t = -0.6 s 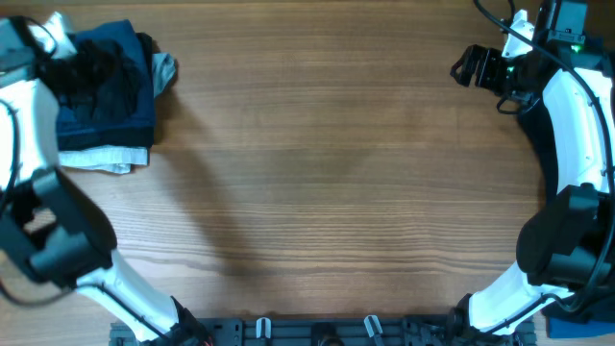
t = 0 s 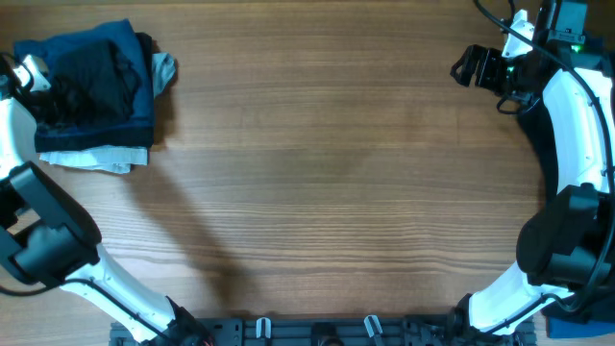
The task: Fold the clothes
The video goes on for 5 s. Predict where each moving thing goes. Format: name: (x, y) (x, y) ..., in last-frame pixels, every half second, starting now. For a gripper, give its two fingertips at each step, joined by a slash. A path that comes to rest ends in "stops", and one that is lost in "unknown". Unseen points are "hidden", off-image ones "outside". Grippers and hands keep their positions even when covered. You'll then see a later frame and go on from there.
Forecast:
robot's left gripper: (89, 100)/(90, 99) (83, 33)/(123, 8) (89, 34)/(128, 9) (89, 34)/(128, 9) (89, 34)/(128, 9) (89, 34)/(129, 9) (89, 34)/(129, 9) (89, 34)/(129, 9) (103, 49)/(141, 23) (168, 86)/(226, 95) (208, 169)/(250, 177)
robot's right gripper: (453, 71)/(494, 84) (453, 71)/(494, 84) (453, 71)/(494, 84) (517, 53)/(588, 54) (486, 227)/(565, 206) (439, 179)/(493, 162) (433, 176)/(476, 174) stops

